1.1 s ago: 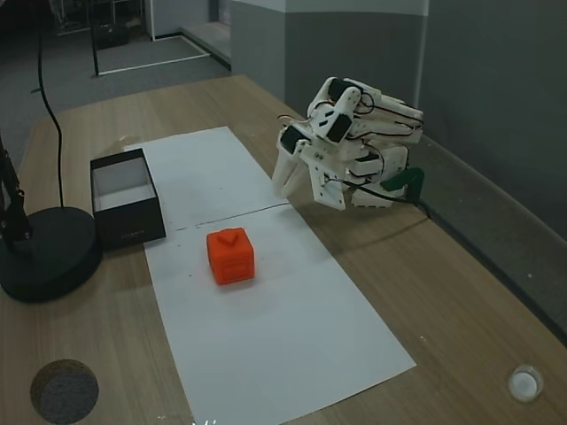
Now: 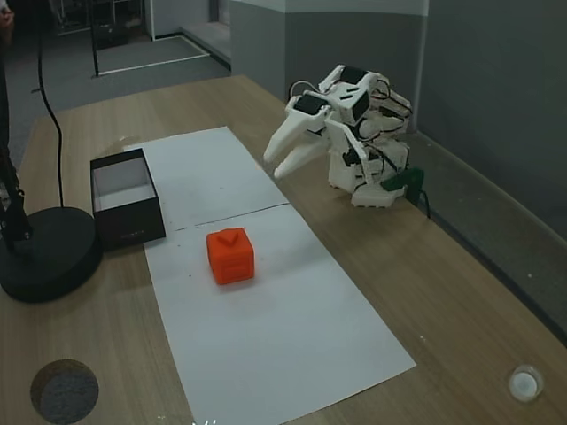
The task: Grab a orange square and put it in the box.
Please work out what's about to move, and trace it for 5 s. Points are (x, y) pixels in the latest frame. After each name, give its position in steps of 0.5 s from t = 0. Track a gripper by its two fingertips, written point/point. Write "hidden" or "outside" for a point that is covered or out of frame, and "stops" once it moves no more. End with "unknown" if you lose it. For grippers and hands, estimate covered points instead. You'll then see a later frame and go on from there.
orange cube: (230, 256) (230, 256) (230, 256) (230, 256) (228, 251) (164, 151) (128, 114) (127, 154) (129, 181) (135, 194) (135, 194)
white robot gripper: (267, 160)/(276, 176) (265, 186)/(291, 198) (212, 231)/(261, 234) (209, 244)/(256, 243) (207, 246)/(243, 241) (149, 137)/(179, 140) (115, 97)/(142, 103) (111, 142)/(139, 146) (103, 153)/(135, 159) (150, 102)/(167, 108) (242, 47)/(246, 53)

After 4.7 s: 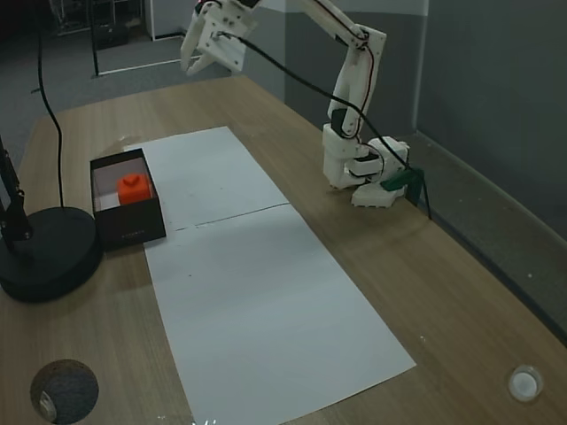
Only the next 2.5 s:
white robot gripper: (183, 69)/(189, 74) (281, 32)/(283, 39) (310, 53)/(311, 59) (296, 107)/(299, 112) (281, 161)/(288, 166) (273, 194)/(281, 197)

